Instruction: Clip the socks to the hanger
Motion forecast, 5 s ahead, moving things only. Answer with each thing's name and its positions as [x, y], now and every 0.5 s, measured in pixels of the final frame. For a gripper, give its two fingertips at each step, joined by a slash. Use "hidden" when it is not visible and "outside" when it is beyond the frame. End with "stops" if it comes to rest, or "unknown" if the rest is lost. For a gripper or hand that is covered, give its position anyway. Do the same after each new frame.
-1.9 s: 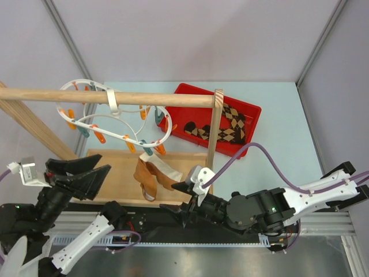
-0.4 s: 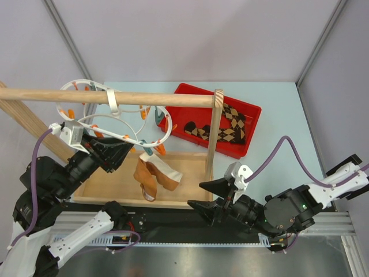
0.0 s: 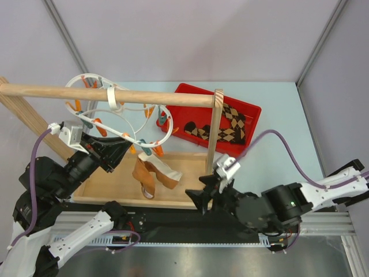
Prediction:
brown argyle sock: [232, 123] [232, 123] [232, 123] [232, 123] [232, 123] [226, 121] [223, 116] stops
brown argyle sock: [206, 132] [206, 132] [206, 132] [206, 132] [206, 132] [201, 128] [203, 119] [206, 117] stops
orange and cream sock: [144, 177] [140, 177] [139, 176] [136, 177] [134, 177] [131, 179] [135, 174] stops
orange and cream sock: [162, 171] [161, 174] [160, 173] [158, 175] [157, 177] [155, 181] [157, 174] [156, 176] [158, 172] stops
robot's left gripper: [127, 138]/[131, 140] [125, 139]/[129, 140] [124, 143]/[127, 143] [119, 146]/[121, 146] [122, 144]/[124, 144] [118, 144]/[120, 145] [121, 141]/[123, 141] [123, 140]/[125, 140] stops
robot's right gripper: [187, 190]/[199, 178] [222, 174]/[234, 172] [247, 148]/[258, 151] [235, 120]/[246, 123] [231, 126]/[240, 128] [230, 124]/[230, 125] [228, 112]/[228, 113] [225, 110]/[236, 114] [229, 124]/[236, 126] [229, 121]/[233, 122] [231, 120]/[233, 121]

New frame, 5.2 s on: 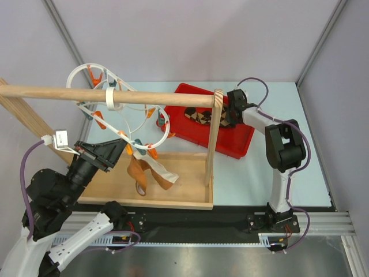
brown argyle sock: [223, 115] [221, 115] [221, 115] [221, 114] [217, 113] [214, 110] [215, 108] [221, 112] stops
brown argyle sock: [205, 116] [202, 115] [202, 115] [202, 115] [202, 112] [201, 107] [198, 103] [194, 110] stops
robot's right gripper: [230, 120]/[230, 120] [210, 105]/[210, 105] [223, 117]/[228, 120] [206, 102]/[213, 106] [203, 114]/[210, 115] [209, 106]/[209, 106] [195, 86]/[195, 86] [204, 106]/[215, 104] [220, 117]/[228, 110] [223, 118]/[225, 113] [218, 120]/[220, 112]

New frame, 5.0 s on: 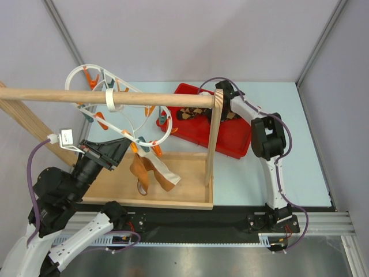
brown argyle sock: [223, 113] [223, 113] [227, 108] [248, 123] [250, 161] [242, 196] [231, 206] [203, 221] [148, 196] [144, 186] [174, 170]
white round clip hanger: [118, 106] [118, 106] [118, 106] [120, 109] [122, 111] [122, 111] [122, 109] [123, 109] [129, 111] [120, 112] [114, 113]
orange and cream sock: [140, 173] [140, 171] [139, 173] [138, 176] [132, 179] [134, 179] [137, 176] [135, 176] [130, 179] [137, 179] [142, 179]
orange and cream sock: [161, 171] [161, 170] [161, 171] [159, 175] [155, 182] [157, 180] [159, 177] [158, 176] [151, 180] [155, 181] [158, 172]
robot's left gripper: [128, 139]/[130, 139] [129, 138]/[131, 138] [128, 139]/[130, 139] [127, 141]/[128, 141] [124, 144]/[125, 144] [124, 144]/[125, 144] [128, 142]/[129, 142] [126, 143]/[127, 143] [128, 151]/[128, 150] [129, 157]/[129, 157] [116, 164]/[120, 165]
robot's right gripper: [218, 120]/[220, 112] [218, 118]/[218, 118] [223, 101]/[223, 101] [252, 112]/[252, 112] [256, 150]/[256, 150] [245, 184]/[245, 184] [234, 188]/[234, 188] [199, 225]/[199, 225] [154, 197]/[154, 197] [149, 188]/[149, 188] [174, 166]/[174, 166]

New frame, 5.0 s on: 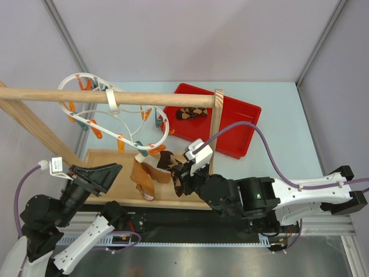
brown argyle sock: [174, 170] [178, 170] [179, 174] [155, 196] [144, 195] [153, 177] [161, 172] [163, 168] [165, 167] [165, 168] [164, 172]
orange and cream sock: [142, 179] [137, 179] [137, 180] [135, 180] [138, 178] [144, 176] [141, 174] [145, 172] stops
orange and cream sock: [158, 172] [156, 175] [156, 177] [157, 178] [157, 176] [160, 172] [160, 168] [162, 165] stops
robot's left gripper: [116, 164]/[120, 165] [100, 149]/[111, 161] [117, 142]/[130, 155] [90, 153]/[102, 164] [96, 150]/[110, 156] [108, 147]/[122, 154] [113, 144]/[126, 152] [122, 139]/[134, 145] [124, 136]/[137, 142] [128, 134]/[139, 140] [135, 135]/[138, 137]
robot's right gripper: [174, 166]/[174, 166] [179, 167]/[179, 167] [182, 167]/[182, 167] [159, 209]/[159, 209] [142, 186]/[142, 186] [154, 174]/[154, 174] [162, 165]/[162, 165] [165, 160]/[165, 160] [166, 160]/[166, 160] [166, 160]/[166, 160] [166, 163]/[166, 163]

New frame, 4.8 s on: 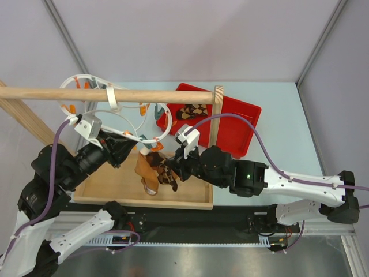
brown argyle sock: [164, 169] [163, 177] [155, 174] [153, 175] [154, 174] [156, 169] [151, 168] [145, 169] [141, 170] [142, 167] [143, 163]
white round clip hanger: [115, 110] [119, 111] [121, 113] [121, 114] [122, 116] [123, 116] [123, 116] [123, 116] [123, 118] [115, 115] [112, 112]
orange and cream sock: [146, 173] [148, 176] [142, 178] [141, 179] [141, 180] [142, 177] [143, 178] [144, 178] [141, 179] hidden [155, 163]
orange and cream sock: [163, 164] [164, 164] [164, 167] [163, 170] [164, 171] [165, 170] [165, 170] [164, 171] [164, 173] hidden [164, 158]
robot's left gripper: [133, 135]/[137, 138] [136, 137]/[140, 139] [135, 140]/[138, 142] [131, 144]/[133, 145] [134, 144]/[136, 144] [135, 144]/[137, 144] [135, 144]/[137, 144] [135, 144]/[137, 144] [132, 147]/[134, 147] [125, 149]/[130, 148] [104, 171]/[107, 173]
robot's right gripper: [166, 162]/[166, 162] [165, 173]/[165, 173] [156, 171]/[156, 171] [153, 176]/[153, 176] [157, 177]/[157, 177] [159, 168]/[159, 168] [154, 168]/[154, 168] [147, 168]/[147, 168] [144, 168]/[144, 168] [136, 171]/[143, 165] [152, 181]/[162, 168]

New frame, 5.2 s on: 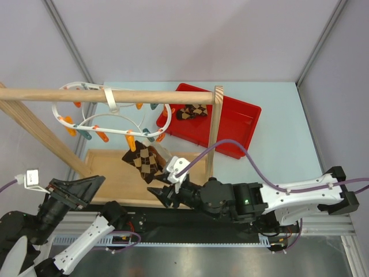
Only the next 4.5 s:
brown argyle sock: [144, 162] [142, 158] [157, 142] [159, 139] [160, 138] [160, 137] stops
orange and cream sock: [155, 163] [156, 164] [170, 146] [163, 147] [160, 149] stops
orange and cream sock: [164, 158] [167, 162] [182, 138] [176, 137] stops
robot's left gripper: [99, 176]/[103, 176] [82, 176]/[88, 176] [86, 169]/[93, 170] [97, 152]/[102, 156] [84, 154]/[89, 155] [67, 159]/[73, 161] [79, 148]/[92, 152] [73, 151]/[84, 154] [72, 148]/[84, 153] [74, 146]/[83, 150]
robot's right gripper: [148, 188]/[154, 178] [132, 171]/[135, 168] [161, 140]/[167, 137] [162, 142]/[168, 139] [162, 142]/[168, 138] [163, 143]/[169, 139] [163, 143]/[169, 140] stops

